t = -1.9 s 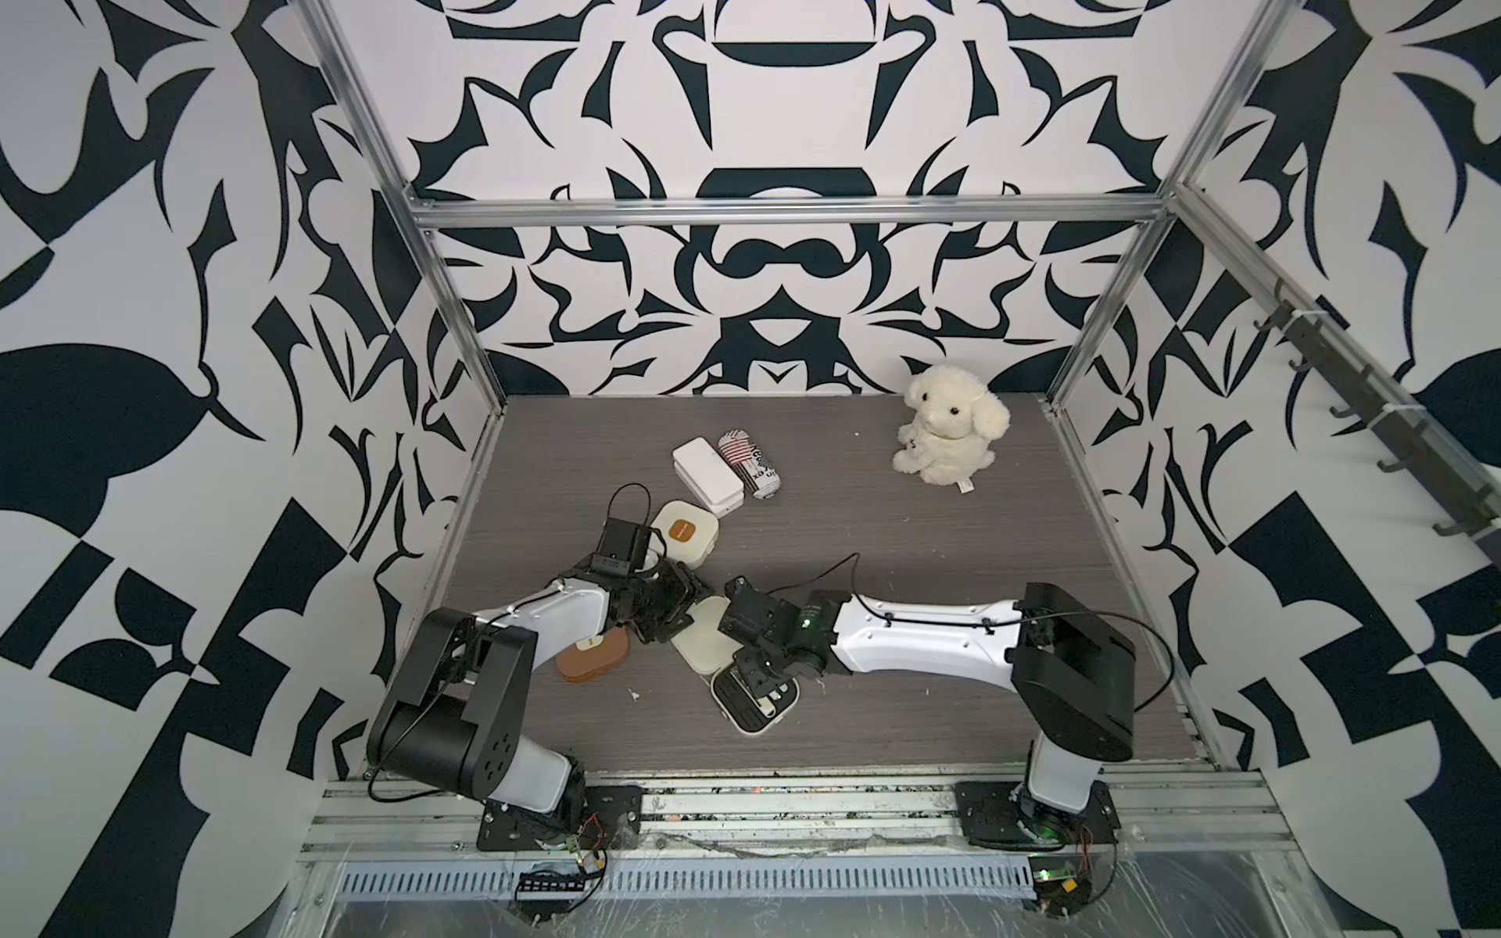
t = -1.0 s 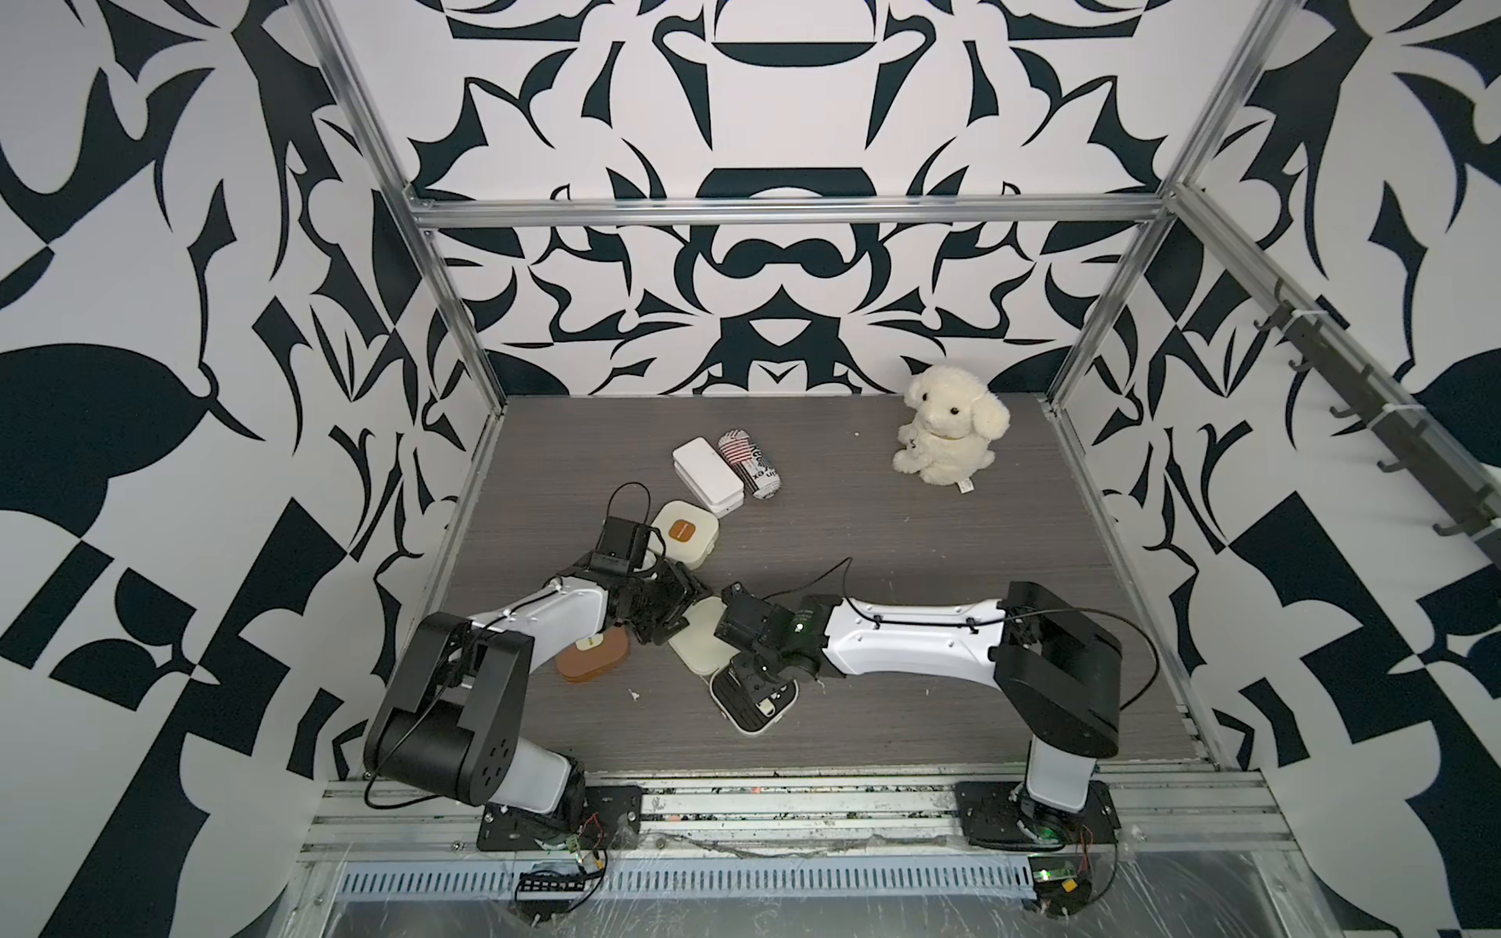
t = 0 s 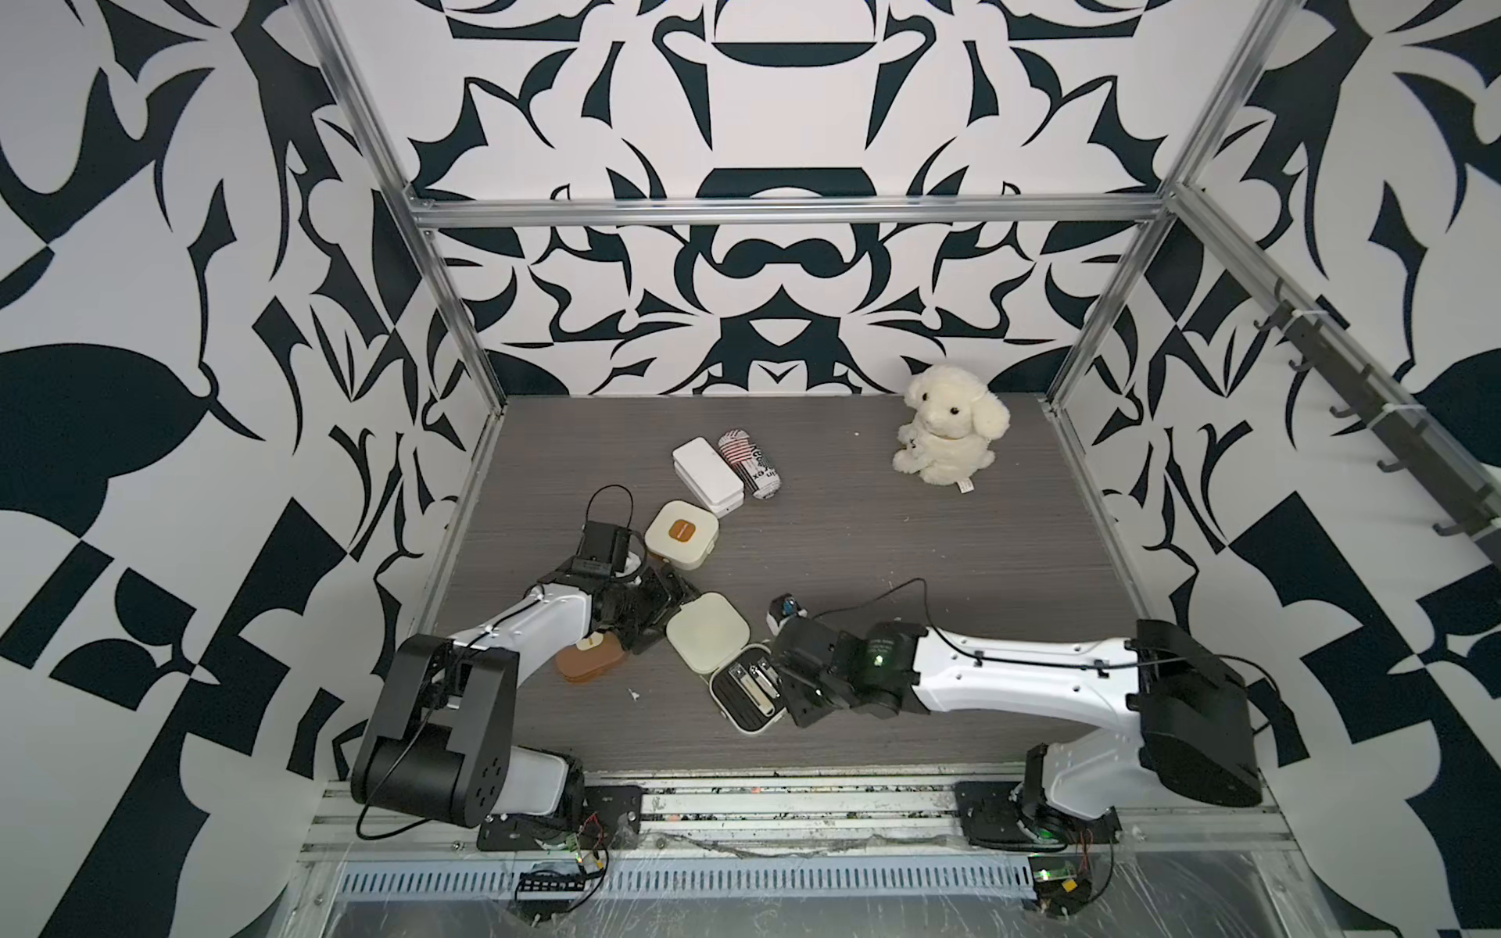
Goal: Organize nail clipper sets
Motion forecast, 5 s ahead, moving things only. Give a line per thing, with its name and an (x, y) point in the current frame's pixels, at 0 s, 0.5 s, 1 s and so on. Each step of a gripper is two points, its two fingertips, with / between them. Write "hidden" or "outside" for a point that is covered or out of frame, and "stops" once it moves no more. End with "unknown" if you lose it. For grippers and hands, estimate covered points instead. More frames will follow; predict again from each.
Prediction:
cream nail clipper case: (729, 661) (733, 658) (740, 646) (748, 629) (753, 623) (751, 624) (748, 622) (748, 619) (748, 619) (753, 617) (765, 616)
robot's left gripper: (667, 629)/(698, 594) (677, 629)/(706, 595) (692, 601)/(715, 573) (716, 601)/(736, 574) (751, 614)/(770, 591) (753, 607)/(772, 584) (747, 605)/(767, 582) (705, 594)/(742, 576) (706, 613)/(743, 600) (725, 607)/(758, 600) (729, 599)/(760, 594)
robot's right gripper: (782, 694)/(797, 683) (797, 724)/(814, 714) (779, 700)/(796, 693) (783, 643)/(799, 642) (812, 602)/(827, 604) (775, 627)/(790, 629) (765, 634)/(781, 637) (764, 638)/(779, 641) (764, 636)/(782, 640) (764, 634)/(783, 638) (771, 624)/(784, 630)

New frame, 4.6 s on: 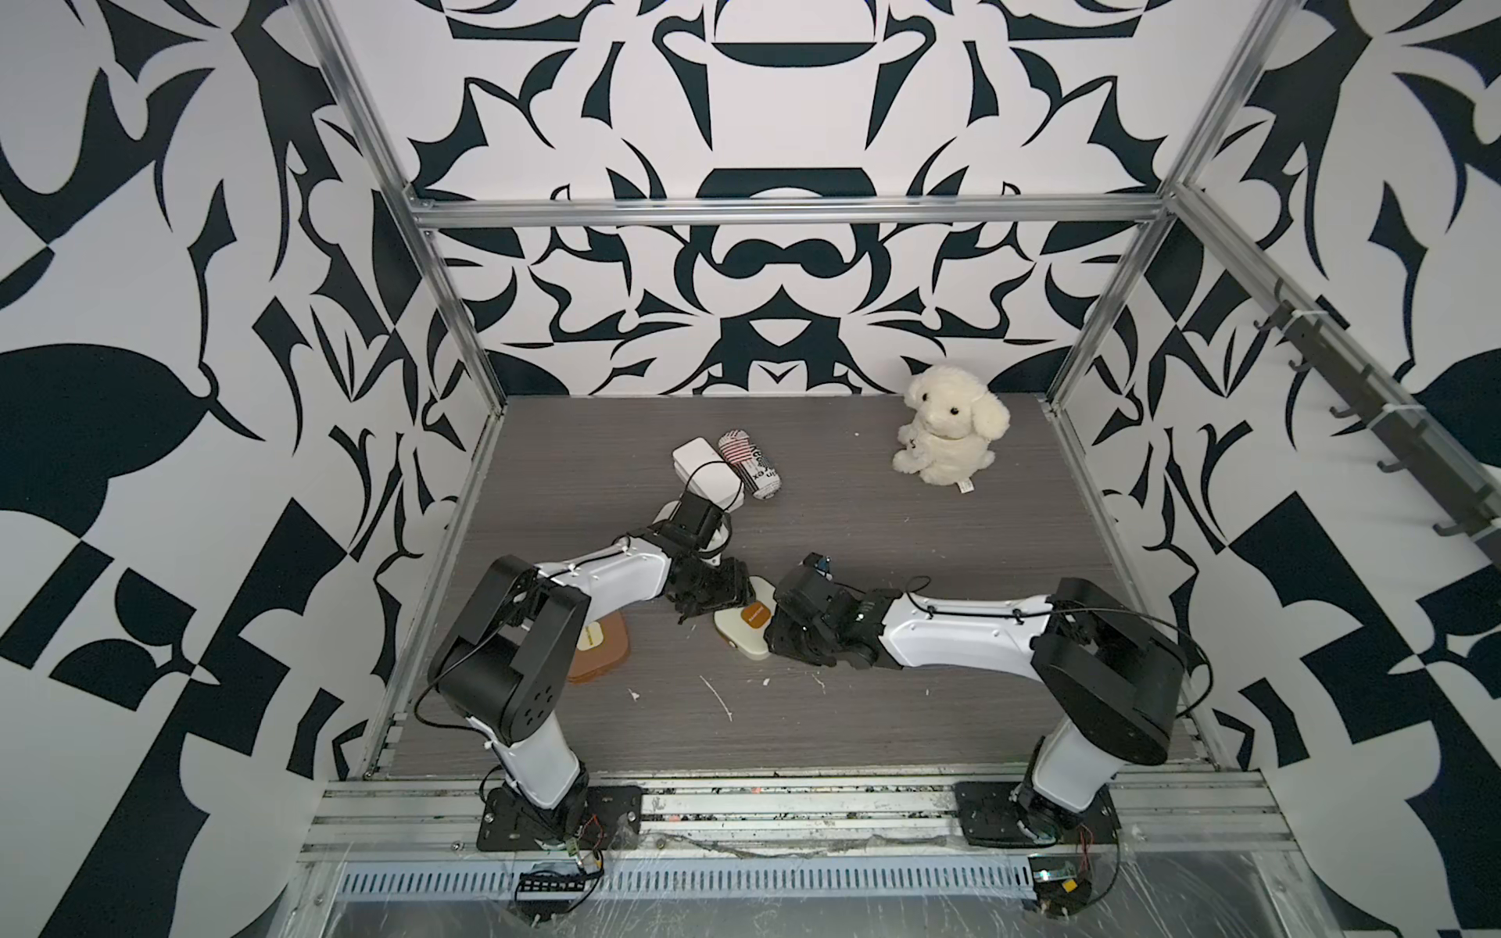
cream nail clipper case: (753, 617) (766, 616) (780, 615) (790, 614) (788, 613) (786, 612) (781, 606) (772, 595) stops
robot's left gripper: (726, 607)/(758, 600) (730, 598)/(760, 592) (747, 603)/(780, 596) (742, 601)/(783, 591) (741, 606)/(780, 597) (747, 612)/(781, 604) (750, 612)/(779, 605) (740, 603)/(769, 596) (734, 605)/(773, 596) (667, 538)/(724, 525) (552, 458)/(627, 453)
robot's right gripper: (765, 634)/(783, 638) (771, 622)/(784, 628) (793, 621)/(810, 625) (832, 610)/(855, 612) (804, 627)/(826, 630) (798, 624)/(820, 628) (791, 611)/(812, 616) (780, 595)/(798, 600) (787, 601)/(806, 605) (825, 552)/(847, 553) (945, 456)/(984, 462)

